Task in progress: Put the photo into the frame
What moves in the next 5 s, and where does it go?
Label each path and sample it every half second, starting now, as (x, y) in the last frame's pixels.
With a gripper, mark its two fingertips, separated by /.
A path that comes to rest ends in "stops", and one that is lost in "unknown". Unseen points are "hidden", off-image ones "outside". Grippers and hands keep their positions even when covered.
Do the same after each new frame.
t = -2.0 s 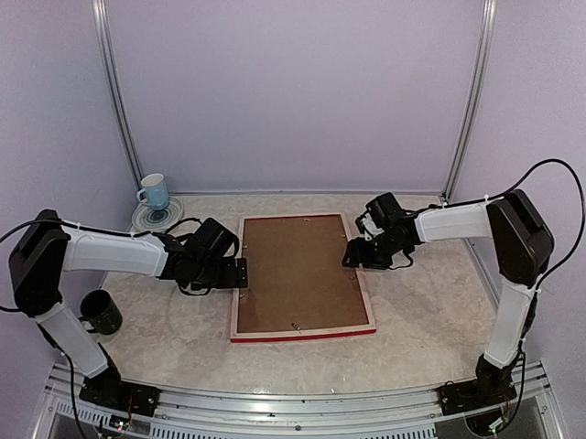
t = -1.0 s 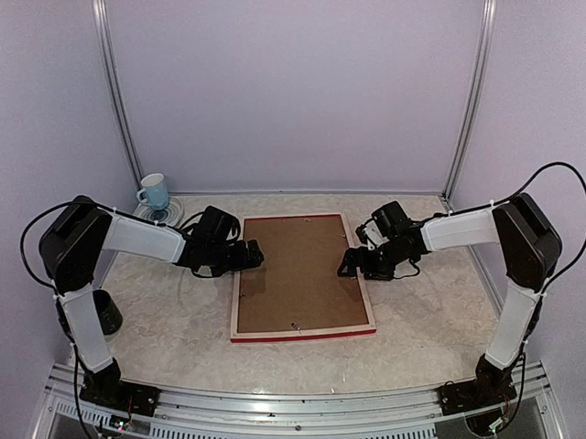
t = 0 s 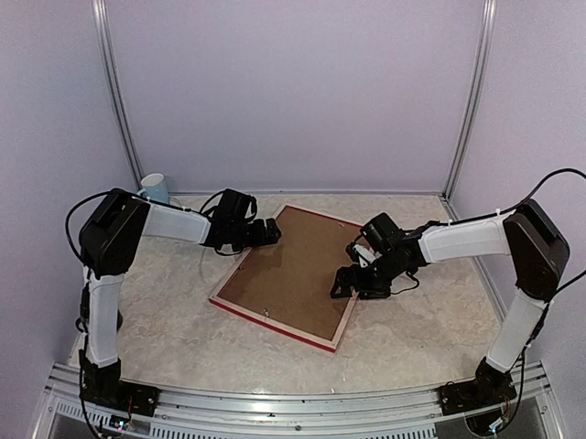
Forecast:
robot's left gripper: (253, 241)/(281, 235) (260, 237)/(287, 230) (229, 222)/(258, 212) (205, 262)/(236, 252) (202, 287)/(233, 278) (216, 298)/(246, 289) (223, 300)/(253, 291) (219, 295)/(249, 285) (221, 281)/(249, 270) (221, 268)/(249, 256) (224, 258)/(251, 247)
robot's right gripper: (331, 295)/(359, 297) (335, 298)/(363, 296) (362, 251)/(390, 254) (375, 224)/(402, 232) (370, 218)/(393, 227) (369, 222)/(390, 231) (367, 226)/(387, 236) (370, 236)/(391, 245) (373, 247)/(395, 255) (371, 257)/(395, 264) (370, 270)/(394, 276)

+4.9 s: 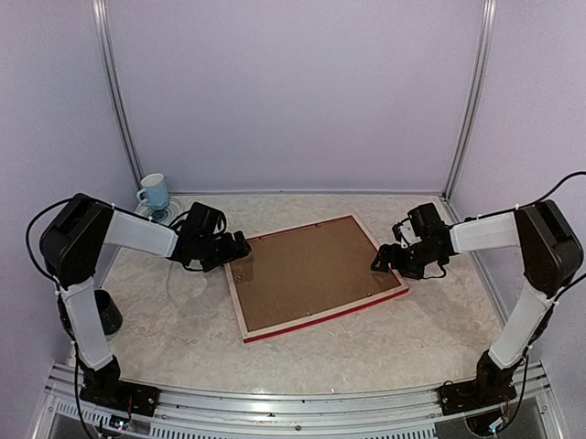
robot's left gripper: (223, 261)/(250, 249) (224, 251)/(250, 239) (225, 245)/(251, 233) (219, 259)/(246, 248) (217, 265)/(243, 257) (219, 264)/(245, 256) stops
robot's right gripper: (371, 267)/(395, 273) (364, 275)/(389, 281) (360, 282)/(386, 287) (360, 266)/(387, 269) (364, 265)/(386, 266) (369, 266)/(383, 267) stops

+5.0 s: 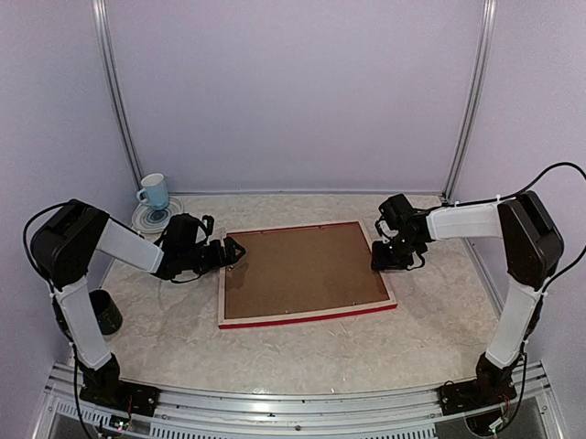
robot's left gripper: (220, 261)/(244, 252) (221, 261)/(244, 252) (221, 261)/(244, 251) (220, 261)/(243, 251) (209, 267)/(236, 259) (206, 269)/(233, 264) (208, 268)/(234, 266) (211, 267)/(234, 265) (218, 267)/(233, 265) (223, 267)/(232, 266) (224, 266)/(231, 265)
robot's right gripper: (373, 266)/(385, 266) (375, 268)/(385, 268) (377, 268)/(384, 268) (370, 268)/(390, 267) (372, 272)/(393, 270) stops

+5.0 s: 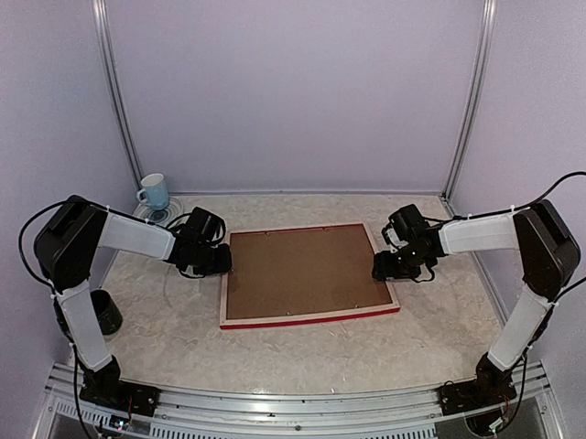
robot's left gripper: (224, 266)/(230, 265) (221, 269)/(237, 267) (219, 271)/(233, 269) (217, 269)/(232, 266) (224, 269)/(234, 266) (224, 273)/(234, 270) (225, 272)/(232, 270) (218, 273)/(233, 268) (200, 252)/(232, 242) (207, 227)/(242, 222) (217, 220)/(253, 222)

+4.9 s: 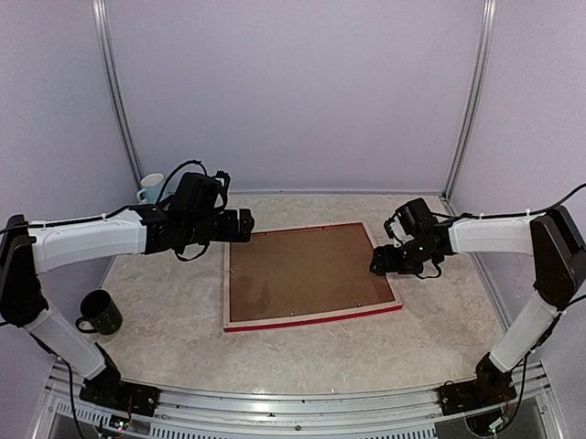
robot's left gripper: (217, 222)/(253, 223) (219, 219)/(255, 222) (239, 223)/(274, 233) (282, 250)/(309, 275) (301, 272)/(313, 308) (307, 295)/(312, 328) (308, 303)/(312, 326) (308, 309)/(311, 324) (310, 310)/(313, 321) (312, 311)/(313, 316) (309, 310)/(310, 315)
robot's right gripper: (371, 268)/(396, 268) (372, 268)/(397, 268) (373, 268)/(398, 268) (374, 266)/(399, 266) (379, 266)/(404, 266) (382, 268)/(407, 269) stops

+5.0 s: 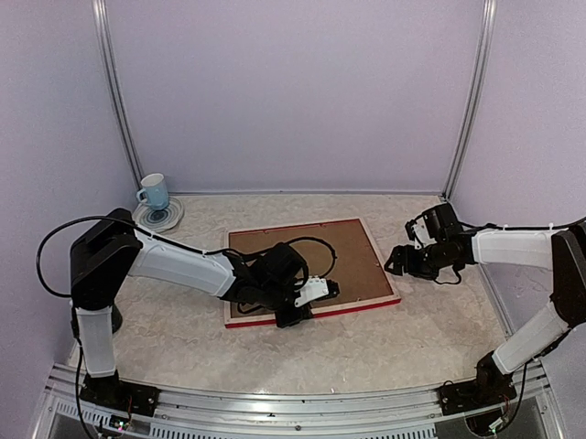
robot's left gripper: (309, 310)/(310, 315) (308, 301)/(309, 306) (308, 297)/(309, 302) (307, 296)/(308, 302) (307, 294)/(308, 299) (307, 293)/(309, 298) (308, 292)/(310, 298) (310, 265)/(320, 294) (311, 272)/(320, 306) (310, 284)/(314, 309) (309, 283)/(311, 304)
robot's right gripper: (386, 267)/(409, 271) (382, 270)/(402, 277) (377, 274)/(389, 287) (379, 271)/(383, 286) (381, 271)/(380, 284) (381, 271)/(381, 282) (384, 270)/(384, 277) (384, 277)/(384, 283) (384, 274)/(383, 281) stops

